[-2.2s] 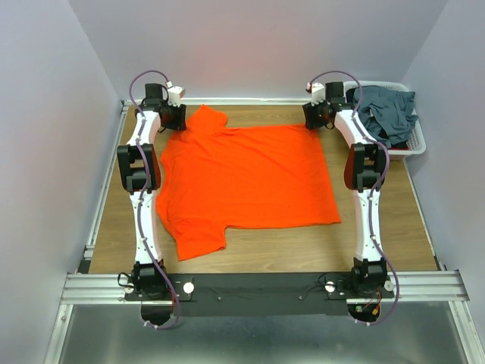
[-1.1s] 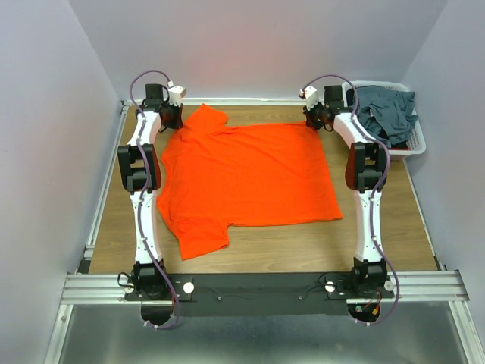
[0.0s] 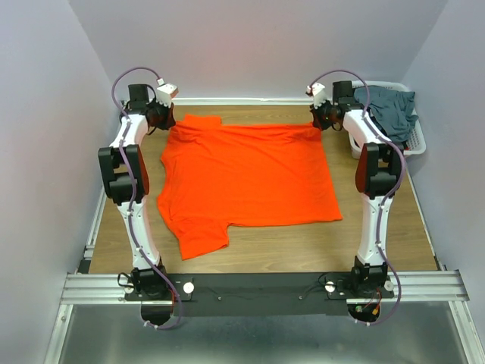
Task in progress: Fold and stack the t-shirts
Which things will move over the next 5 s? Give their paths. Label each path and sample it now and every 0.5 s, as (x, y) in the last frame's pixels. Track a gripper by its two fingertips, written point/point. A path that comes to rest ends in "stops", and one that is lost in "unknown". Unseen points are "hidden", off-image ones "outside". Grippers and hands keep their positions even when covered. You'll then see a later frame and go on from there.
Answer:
robot's left gripper: (174, 123)/(174, 123) (170, 121)/(170, 121) (171, 121)/(171, 121) (172, 119)/(172, 119) (172, 119)/(172, 119) (172, 121)/(172, 121) (171, 119)/(171, 119) (171, 123)/(171, 123) (165, 128)/(165, 128) (164, 140)/(164, 140) (165, 150)/(165, 150)
robot's right gripper: (314, 125)/(314, 125) (317, 122)/(317, 122) (315, 122)/(315, 122) (311, 119)/(318, 115) (303, 120)/(310, 115) (303, 123)/(307, 121) (304, 123)/(304, 123) (307, 115)/(307, 115) (312, 122)/(312, 122) (313, 128)/(313, 128) (316, 132)/(316, 132)

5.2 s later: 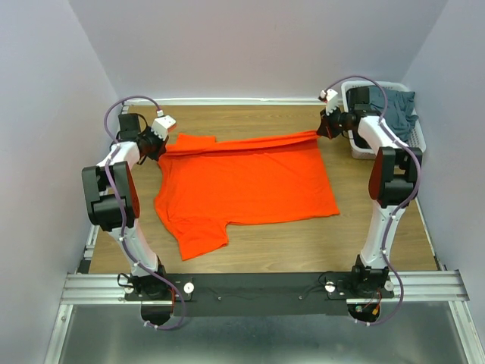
robot's left gripper: (165, 150)/(165, 150) (164, 152)/(164, 152) (156, 132)/(165, 140) (169, 124)/(179, 132) (177, 132)/(186, 138) (184, 136)/(184, 136) (185, 148)/(185, 148) (185, 183)/(186, 186) (184, 156)/(189, 166) (199, 155)/(204, 163) (205, 161)/(206, 164)
robot's right gripper: (318, 133)/(318, 133) (317, 144)/(317, 144) (314, 143)/(324, 135) (314, 137)/(323, 130) (314, 138)/(324, 132) (314, 139)/(324, 132) (314, 141)/(323, 135) (315, 142)/(324, 136) (315, 143)/(322, 138) (307, 148)/(313, 143) (312, 157)/(314, 155)

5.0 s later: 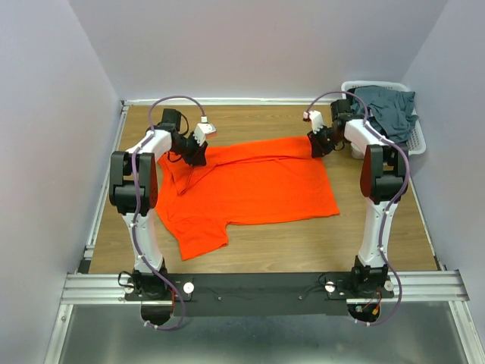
orange t-shirt: (242, 190) (243, 190) (243, 191) (243, 191) (243, 191) (243, 191) (242, 181) (240, 172) stops
robot's left gripper: (205, 161)/(206, 164) (210, 179)/(210, 179) (203, 173)/(205, 178) (197, 164)/(198, 166) (211, 177)/(213, 179) (181, 158)/(184, 160) (177, 157)/(179, 158) (175, 135)/(183, 140) (173, 162)/(180, 173) (175, 186)/(180, 197) (174, 189)/(179, 200)
robot's right gripper: (312, 157)/(314, 155) (315, 157)/(317, 155) (316, 156)/(320, 152) (314, 145)/(317, 143) (313, 148)/(316, 145) (308, 143)/(311, 141) (307, 146)/(310, 144) (305, 140)/(316, 133) (316, 160)/(325, 149) (319, 202)/(323, 196) (324, 203)/(325, 201)

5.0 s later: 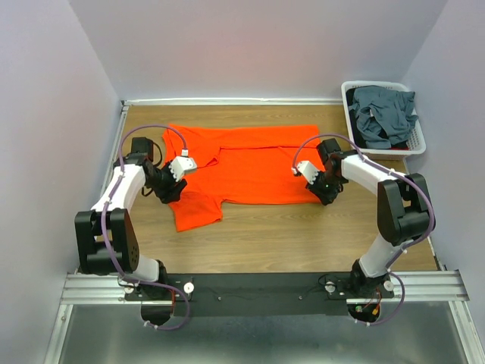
robot's left gripper: (174, 188)/(179, 199) (171, 193)/(175, 204) (171, 199)/(175, 210) (175, 200)/(179, 212) (180, 212)/(180, 214) (177, 215)/(177, 215) (173, 204)/(173, 204) (173, 188)/(173, 188) (174, 194)/(174, 194) (174, 209)/(174, 209) (176, 214)/(176, 214)
robot's right gripper: (324, 204)/(326, 200) (325, 202)/(325, 202) (325, 202)/(325, 202) (325, 202)/(325, 202) (326, 202)/(326, 202) (328, 194)/(328, 194) (333, 186)/(333, 186) (328, 174)/(328, 174) (327, 201)/(330, 196) (325, 213)/(327, 207) (325, 207)/(327, 201)

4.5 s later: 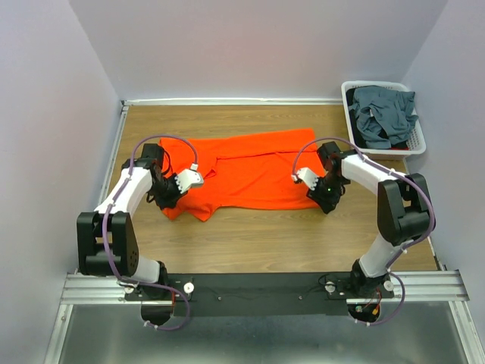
orange t-shirt: (239, 174) (239, 175) (239, 176) (239, 176) (239, 176) (239, 174) (236, 165) stops
robot's left gripper: (174, 206)/(174, 206) (175, 214)/(175, 214) (178, 215)/(179, 219) (178, 208)/(180, 216) (181, 219)/(183, 224) (180, 208)/(180, 208) (172, 186)/(172, 186) (174, 172)/(174, 172) (176, 165)/(176, 165) (177, 165)/(177, 165) (177, 161)/(177, 161)
robot's right gripper: (325, 212)/(327, 206) (326, 209)/(328, 203) (324, 208)/(326, 202) (326, 206)/(326, 206) (326, 206)/(326, 206) (327, 199)/(327, 199) (327, 172)/(327, 172) (322, 163)/(322, 163) stops

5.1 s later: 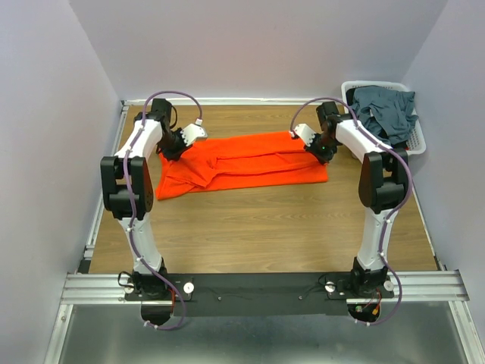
robot's left gripper: (177, 160)/(177, 160) (171, 157)/(175, 164) (159, 185)/(166, 193) (160, 185)/(167, 193) (163, 192)/(163, 192) (158, 189)/(158, 189) (156, 196)/(156, 196) (160, 180)/(164, 185) (202, 188)/(206, 196) (206, 191)/(206, 192) (209, 161)/(209, 161)
robot's right gripper: (321, 163)/(321, 163) (322, 165)/(328, 156) (327, 172)/(335, 169) (324, 181)/(331, 179) (327, 180)/(327, 180) (329, 180)/(329, 180) (332, 185)/(332, 185) (330, 176)/(335, 174) stops

